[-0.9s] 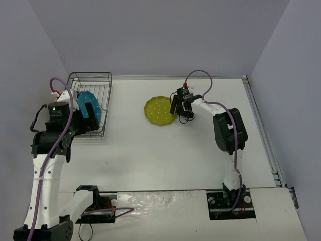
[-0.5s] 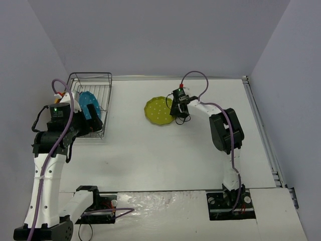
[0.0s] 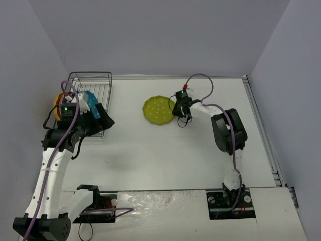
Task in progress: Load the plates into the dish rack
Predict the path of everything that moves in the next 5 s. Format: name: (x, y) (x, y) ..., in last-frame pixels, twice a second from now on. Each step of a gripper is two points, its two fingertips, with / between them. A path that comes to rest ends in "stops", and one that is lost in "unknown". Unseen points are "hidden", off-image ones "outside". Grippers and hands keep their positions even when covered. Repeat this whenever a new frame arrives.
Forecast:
green dotted plate: (159, 110) (161, 119) (163, 127) (159, 126) (157, 126) (157, 125) (155, 123) (134, 97) (92, 88) (92, 100) (95, 106)
robot's left gripper: (96, 129)/(114, 123) (125, 133)/(140, 126) (135, 138)/(149, 128) (141, 141)/(153, 130) (145, 136)/(153, 127) (147, 130)/(149, 127) (143, 127)/(145, 125) (124, 101)/(128, 100) (77, 86)/(81, 86) (81, 95)/(85, 96) (86, 99)/(90, 100)
robot's right gripper: (175, 115)/(176, 116) (182, 130)/(183, 131) (177, 132)/(178, 133) (171, 131)/(172, 132) (169, 133)/(170, 134) (169, 134)/(170, 135) (167, 119)/(178, 127) (187, 99)/(202, 104) (189, 104)/(205, 106) (189, 105)/(206, 106) (189, 108)/(207, 108)

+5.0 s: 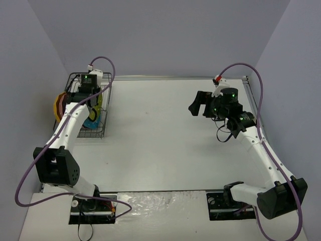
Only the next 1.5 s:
robot's left gripper: (86, 99)/(90, 100) (89, 106)/(93, 107) (75, 97)/(94, 98) (44, 99)/(73, 96)
robot's right gripper: (189, 108)/(207, 108) (190, 109)/(207, 109) (199, 106)/(218, 106) (233, 98)/(259, 100)

